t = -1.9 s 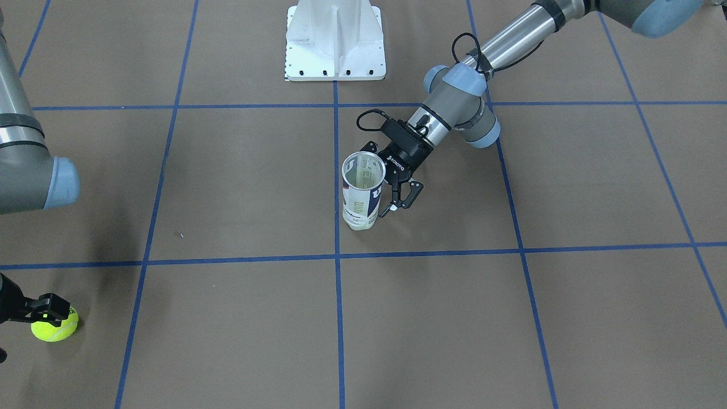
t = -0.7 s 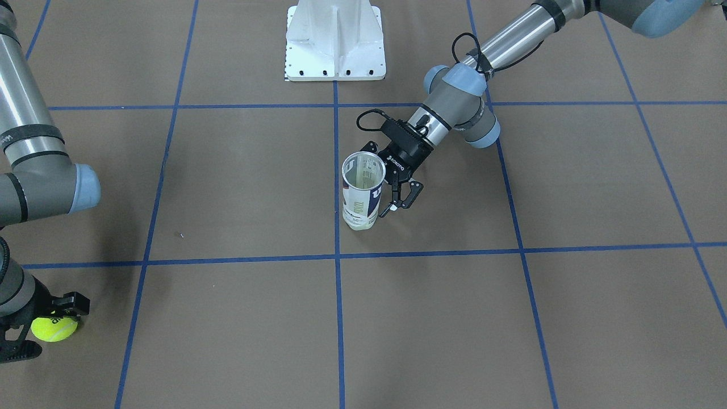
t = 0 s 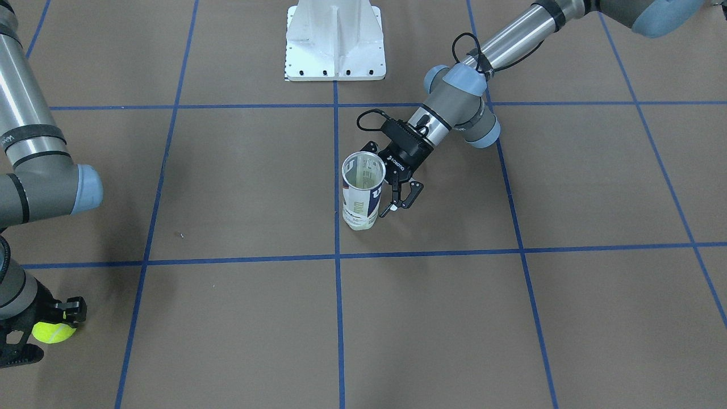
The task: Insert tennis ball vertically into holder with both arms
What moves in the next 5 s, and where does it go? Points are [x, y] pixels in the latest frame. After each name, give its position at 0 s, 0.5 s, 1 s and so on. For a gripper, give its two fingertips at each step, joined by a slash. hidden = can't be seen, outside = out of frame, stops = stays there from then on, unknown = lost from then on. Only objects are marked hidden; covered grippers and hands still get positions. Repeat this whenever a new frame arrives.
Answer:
yellow tennis ball: [53, 325] [28, 354] [81, 332] [143, 304] [213, 250] [283, 194] [316, 173] [338, 163] [353, 158] [358, 162] [360, 173]
robot's right gripper: [73, 324]/[33, 329] [49, 352]/[5, 357] [90, 353]/[48, 354] [162, 307]/[123, 309] [242, 231]/[205, 236] [308, 187]/[272, 194] [343, 168]/[308, 176] [359, 162]/[323, 170] [372, 158]/[337, 166] [378, 156]/[344, 164] [380, 155]/[345, 163]

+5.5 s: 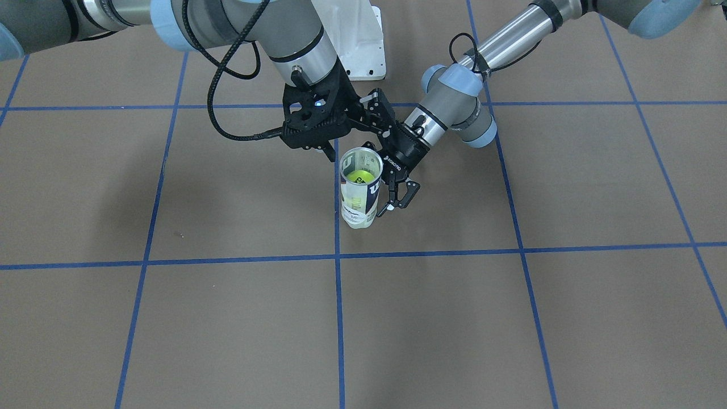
robot's left gripper: [374, 218]/[344, 191] [376, 219]/[346, 191] [389, 217]/[359, 190] [414, 202]/[384, 175] [455, 198]/[422, 171] [557, 240]/[513, 217] [644, 247]/[594, 230] outside/[689, 246] outside outside/[725, 224] outside
robot's right gripper: [386, 150]/[338, 161] [385, 151]/[335, 162] [381, 154]/[331, 165] [376, 157]/[325, 168] [323, 168]/[272, 176] [194, 194]/[143, 202] [58, 215]/[4, 227] outside outside outside outside

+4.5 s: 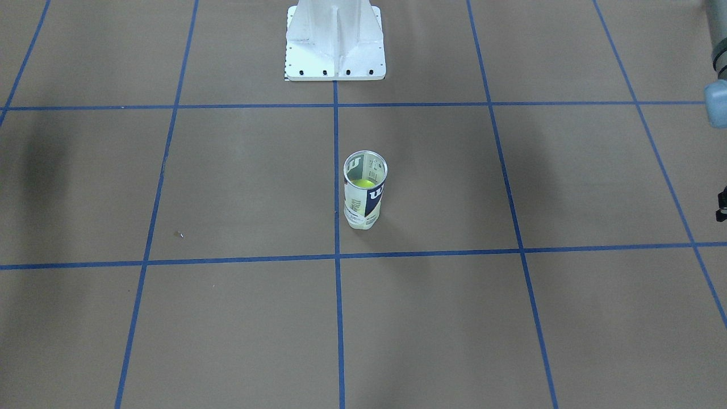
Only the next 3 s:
robot's left gripper: outside/[725, 221] outside outside stops

